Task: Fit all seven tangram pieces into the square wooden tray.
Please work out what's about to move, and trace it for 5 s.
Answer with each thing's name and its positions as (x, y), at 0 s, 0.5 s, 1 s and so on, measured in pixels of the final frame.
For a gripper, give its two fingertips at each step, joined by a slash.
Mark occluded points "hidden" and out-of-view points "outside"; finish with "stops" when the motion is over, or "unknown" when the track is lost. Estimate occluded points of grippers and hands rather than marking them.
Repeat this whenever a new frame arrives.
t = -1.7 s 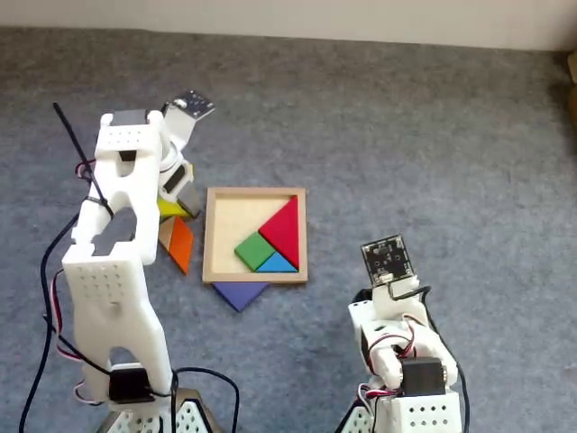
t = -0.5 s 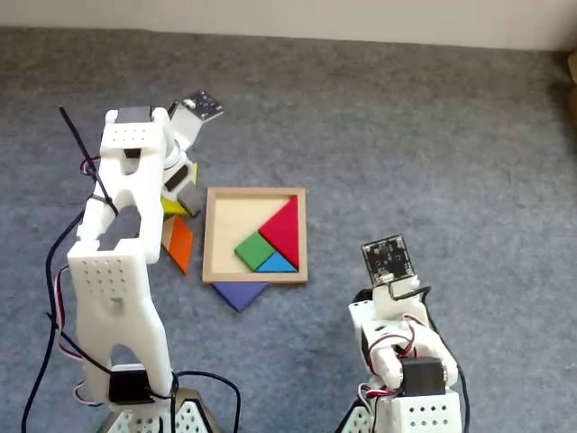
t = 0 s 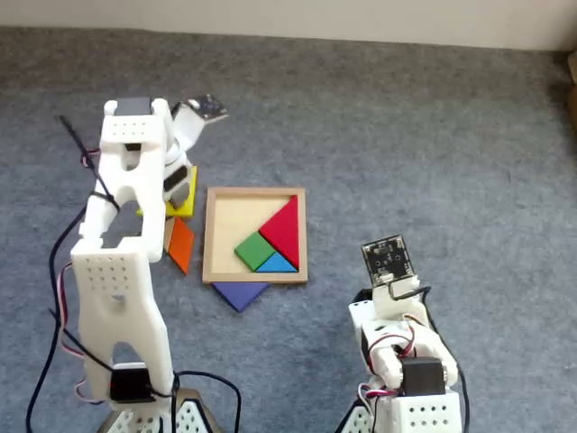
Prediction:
yellow triangle: (175, 198) (175, 199) (175, 199) (175, 199) (173, 197) (170, 194) (170, 194) (169, 191) (168, 188) (174, 193) (177, 195)
left gripper: (177, 208)/(165, 190) (185, 212)/(165, 189) (193, 217)/(165, 188) (192, 223)/(163, 189) (187, 219)/(161, 188) (175, 207)/(159, 188) (187, 212)/(156, 182) (188, 212)/(155, 180) (183, 210)/(155, 180) (185, 203)/(166, 183) (190, 203)/(163, 180)

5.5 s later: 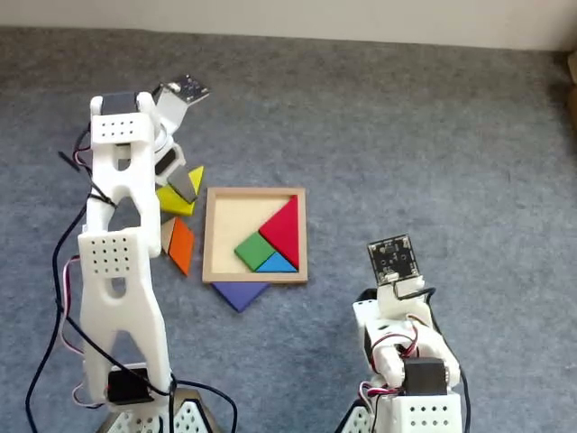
yellow triangle: (177, 195) (167, 202) (151, 211) (148, 215) (142, 216) (120, 222) (115, 227) (112, 229) (96, 235) (86, 239) (87, 240)
small tan triangle: (166, 235) hidden hidden (150, 252) (148, 253) (141, 257) stops
left gripper: (192, 202)/(156, 176) (188, 212)/(162, 187) (179, 207)/(167, 194) (174, 206)/(140, 180) (161, 232)/(133, 203) (151, 219)/(129, 198) (148, 209)/(115, 183) (127, 242)/(97, 212) (120, 238)/(96, 215) (104, 238)/(80, 216) (87, 250)/(57, 222)

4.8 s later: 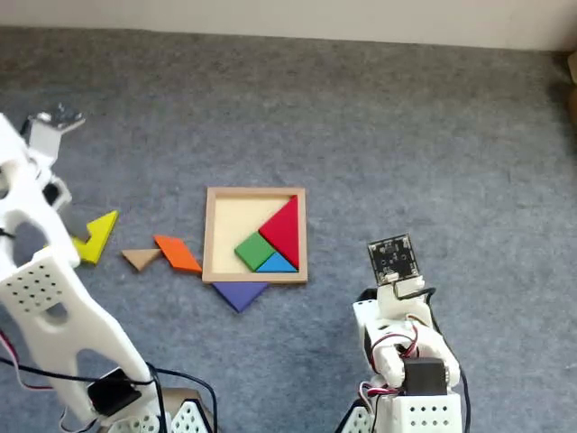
yellow triangle: (87, 240) (87, 240) (100, 239) (114, 238) (126, 238) (127, 239) (132, 240) (142, 241) (151, 239) (159, 260) (158, 268)
orange parallelogram: (178, 253) (178, 253) (178, 253) (178, 253) (178, 253) (178, 253) (179, 253) (184, 253) (187, 253) (188, 273) (187, 284)
small tan triangle: (141, 257) (141, 257) (145, 256) (150, 255) (154, 254) (155, 254) (159, 257) (167, 262) (169, 264) (167, 296) (165, 309)
left gripper: (87, 242)/(58, 215) (87, 262)/(56, 233) (104, 253)/(77, 228) (121, 244)/(98, 222) (134, 239)/(114, 219) (134, 250)/(109, 224) (139, 254)/(113, 226) (151, 249)/(130, 226) (160, 235)/(146, 221) (175, 262)/(162, 245) (177, 273)/(165, 256)

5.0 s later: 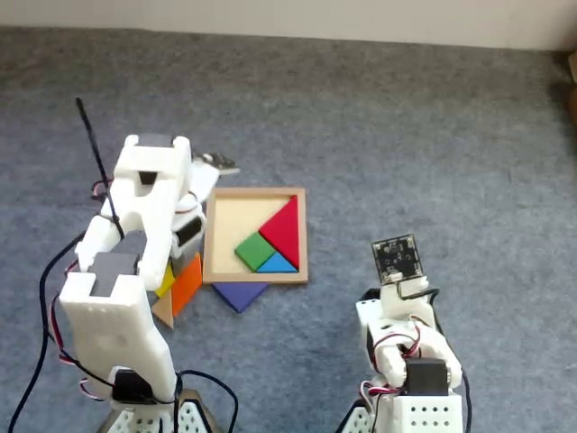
yellow triangle: (158, 269) (170, 250) (195, 227) (242, 217) stops
left gripper: (177, 273)/(165, 257) (184, 254)/(172, 239) (207, 229)/(196, 216) (259, 221)/(246, 207) (281, 233)/(252, 206) (270, 215)/(247, 193) (246, 226)/(228, 203) (241, 240)/(225, 216) (202, 234)/(186, 217) (163, 228)/(146, 218) (126, 225)/(109, 223)

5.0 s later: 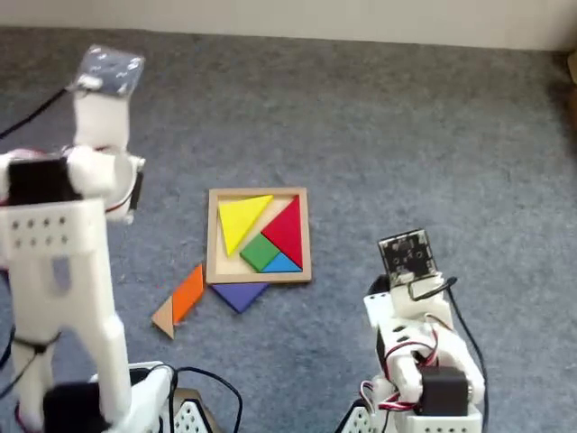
yellow triangle: (240, 218) (240, 218) (240, 218) (240, 218) (240, 219) (242, 219) (243, 218) (252, 213) (258, 211) stops
left gripper: (127, 222)/(110, 219) (105, 272)/(91, 274) (103, 286)/(89, 289) (102, 289)/(88, 292) stops
right gripper: (391, 334)/(404, 331) (328, 290)/(341, 284) (263, 264)/(275, 258) (237, 246)/(250, 240) (230, 241)/(244, 236) (228, 238)/(241, 233) (226, 235)/(239, 230) (228, 232)/(241, 226) (232, 228)/(246, 221) (235, 226)/(248, 220) (224, 237)/(237, 230)

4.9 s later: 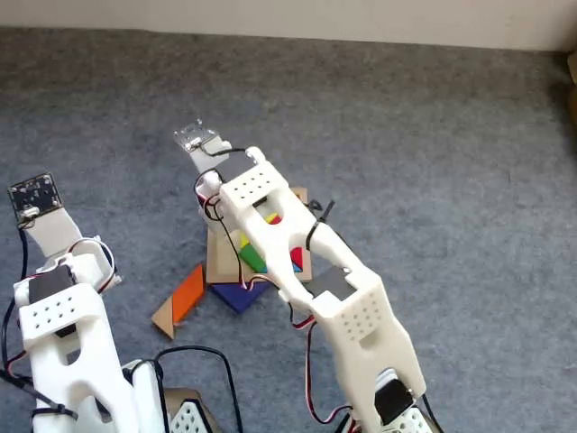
left gripper: (103, 290)/(89, 294) (103, 290)/(89, 294) (125, 273)/(110, 275) (147, 256)/(130, 256) (174, 239)/(154, 237) (222, 223)/(192, 218) (259, 215)/(224, 208) (272, 210)/(237, 205) (286, 212)/(251, 207) (273, 211)/(242, 207) (238, 198)/(215, 198)
right gripper: (229, 232)/(242, 225) (206, 259)/(219, 251) (250, 255)/(263, 249) (294, 252)/(307, 246) (335, 256)/(349, 252) (366, 292)/(380, 290) (385, 315)/(398, 315) (384, 321)/(397, 320) stops

